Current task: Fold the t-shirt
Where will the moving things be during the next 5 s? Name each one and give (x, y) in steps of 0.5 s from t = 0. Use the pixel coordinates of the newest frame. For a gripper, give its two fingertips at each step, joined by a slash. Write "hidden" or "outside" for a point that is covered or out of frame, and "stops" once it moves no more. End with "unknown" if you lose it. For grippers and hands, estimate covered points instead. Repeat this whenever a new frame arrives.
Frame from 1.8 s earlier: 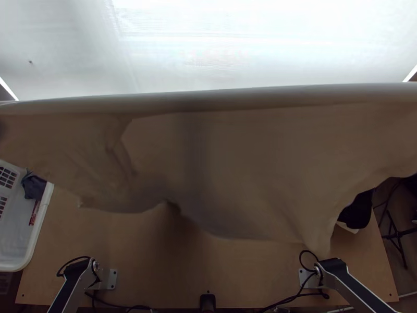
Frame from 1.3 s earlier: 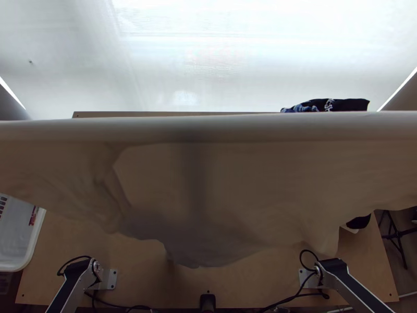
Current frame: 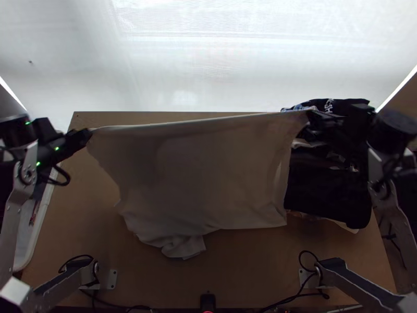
light grey t-shirt: (195, 176) (188, 122) (197, 110) (203, 170) (196, 188) (191, 166) (190, 160) (190, 160) (191, 161) (192, 162) (192, 166)
robot's left gripper: (90, 135)/(90, 135) (70, 71)/(70, 71) (33, 57)/(33, 57) outside outside (77, 105)/(77, 105) (103, 115)/(103, 115) (111, 110)/(111, 110) (117, 96)/(117, 96) (125, 100)/(125, 100) (133, 114)/(133, 114)
robot's right gripper: (308, 109)/(309, 109) (322, 31)/(323, 31) (368, 21)/(369, 21) outside outside (317, 85)/(318, 86) (291, 93)/(292, 93) (277, 92)/(278, 92) (275, 86)/(276, 86) (268, 96)/(268, 96) (263, 106)/(264, 106)

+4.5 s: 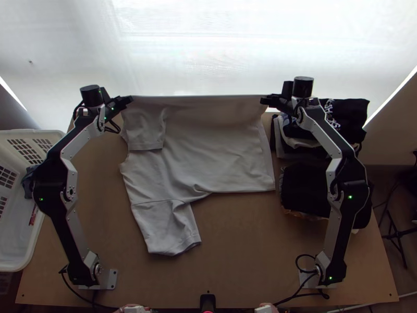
light grey t-shirt: (192, 162) (192, 166) (192, 170) stops
robot's left gripper: (125, 100)/(125, 100) (133, 114)/(133, 114) (127, 125)/(127, 125) (132, 145)/(132, 145) (123, 151)/(140, 148) (111, 159)/(130, 157) (122, 214)/(140, 220) (129, 248)/(145, 261) (140, 247)/(155, 261) (140, 251)/(155, 264) (151, 248)/(161, 254)
robot's right gripper: (268, 96)/(268, 96) (263, 106)/(264, 106) (268, 116)/(268, 116) (261, 129)/(263, 129) (247, 132)/(267, 133) (239, 152)/(260, 149) (221, 224)/(238, 211) (217, 236)/(232, 220) (226, 225)/(242, 211) (234, 221)/(250, 207) (234, 220)/(250, 207)

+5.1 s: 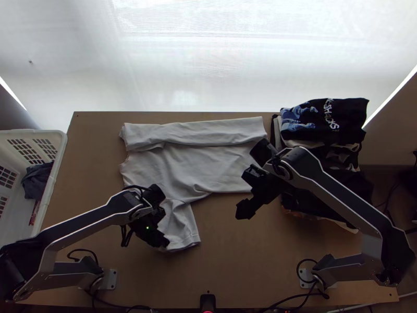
light grey t-shirt: (191, 171) (191, 170) (191, 167) (192, 164) stops
robot's left gripper: (156, 247)/(159, 249) (160, 232)/(160, 232) (155, 218)/(155, 218) (149, 194)/(149, 194) (143, 183)/(143, 183) (128, 179)/(144, 174) (108, 201)/(129, 200) (127, 211)/(147, 210) (126, 209)/(145, 208) (136, 203)/(138, 202) (136, 202)/(136, 202)
robot's right gripper: (235, 220)/(251, 206) (237, 216)/(253, 203) (238, 218)/(254, 205) (240, 223)/(255, 210) (240, 224)/(256, 211) (241, 229)/(256, 216) (238, 228)/(253, 215) (239, 228)/(254, 214) (242, 229)/(258, 215) (242, 225)/(258, 212) (252, 193)/(271, 189)

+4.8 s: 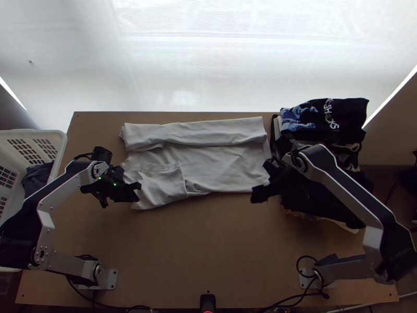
light grey t-shirt: (193, 162) (193, 160) (192, 159) (192, 159) (192, 160) (192, 160) (192, 155) (193, 151) (194, 146) stops
robot's left gripper: (137, 202)/(137, 202) (131, 199)/(131, 199) (124, 196)/(124, 196) (123, 197)/(123, 197) (123, 198)/(123, 198) (118, 198)/(118, 198) (118, 176)/(118, 176) (120, 153)/(120, 153) (124, 141)/(124, 141) (124, 139)/(124, 139) (118, 146)/(135, 140)
robot's right gripper: (249, 203)/(267, 196) (253, 187)/(272, 184) (255, 190)/(274, 187) (252, 195)/(269, 191) (260, 189)/(262, 188) (271, 188)/(271, 188) (268, 167)/(268, 167) (269, 151)/(270, 151) (266, 133)/(266, 133) (263, 131)/(263, 131) (257, 131)/(277, 128)

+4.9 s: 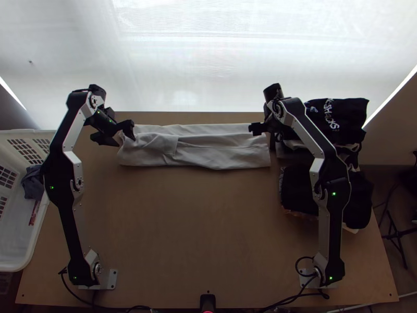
light grey t-shirt: (194, 146) (194, 146) (194, 146) (194, 146) (194, 146) (194, 146) (195, 146) (196, 146) (193, 148) (176, 163) (159, 174)
robot's left gripper: (118, 147)/(135, 141) (109, 137)/(128, 130) (94, 146)/(113, 139) (99, 154)/(117, 147) (101, 151)/(118, 145) (112, 152)/(125, 142) (122, 151)/(132, 140) (136, 152)/(144, 141) (134, 148)/(135, 147) (116, 175)/(117, 174) (91, 191)/(92, 190)
robot's right gripper: (257, 133)/(275, 131) (231, 115)/(253, 107) (181, 151)/(199, 138) (182, 157)/(198, 146) (189, 156)/(205, 148) (190, 157)/(206, 148) (190, 156)/(206, 148) (192, 153)/(209, 145) (195, 148)/(211, 140) (196, 145)/(212, 137) (195, 143)/(212, 135)

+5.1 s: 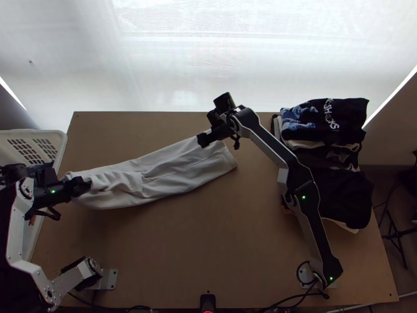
light grey t-shirt: (156, 176) (163, 170) (174, 166) (185, 163) (192, 161) stops
robot's left gripper: (91, 188)/(92, 187) (115, 168)/(116, 167) (159, 155)/(160, 155) (192, 146)/(194, 146) (194, 140)/(210, 137) (161, 142)/(180, 140) (147, 152)/(166, 150) (146, 152)/(165, 150) (149, 149)/(168, 149) stops
robot's right gripper: (197, 143)/(214, 135) (224, 133)/(243, 126) (256, 137)/(277, 131) (271, 150)/(293, 146) (266, 159)/(287, 154) (221, 155)/(239, 147) (204, 158)/(221, 158) (217, 149)/(235, 151) (225, 133)/(241, 138) (220, 139)/(232, 146) (214, 148)/(225, 156)

